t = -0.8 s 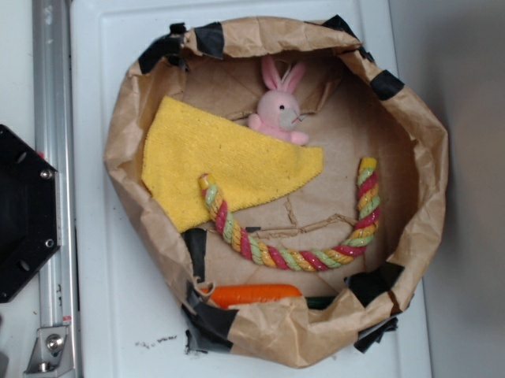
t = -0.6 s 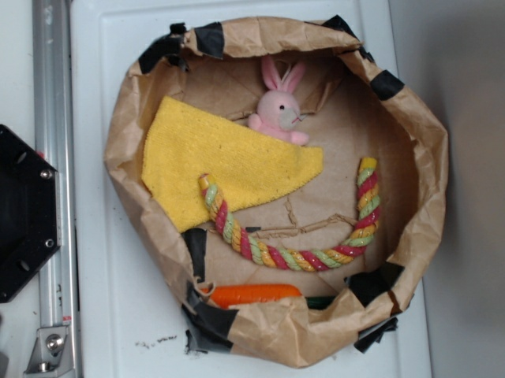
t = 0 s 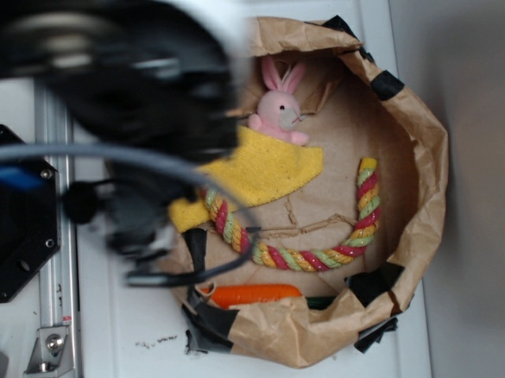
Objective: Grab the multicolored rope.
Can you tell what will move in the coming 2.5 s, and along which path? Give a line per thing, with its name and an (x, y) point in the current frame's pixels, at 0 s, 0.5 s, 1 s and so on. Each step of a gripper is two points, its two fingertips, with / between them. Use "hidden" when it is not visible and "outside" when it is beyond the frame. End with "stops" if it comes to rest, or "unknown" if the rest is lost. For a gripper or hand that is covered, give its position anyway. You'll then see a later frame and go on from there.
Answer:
multicolored rope: (297, 257) (297, 257) (296, 258) (295, 258) (298, 255) (264, 140)
robot gripper: (130, 154)/(189, 150) (243, 170)/(299, 159) (227, 210)/(274, 188) (220, 238)/(248, 216) (227, 232)/(245, 219) (204, 145)/(224, 133)

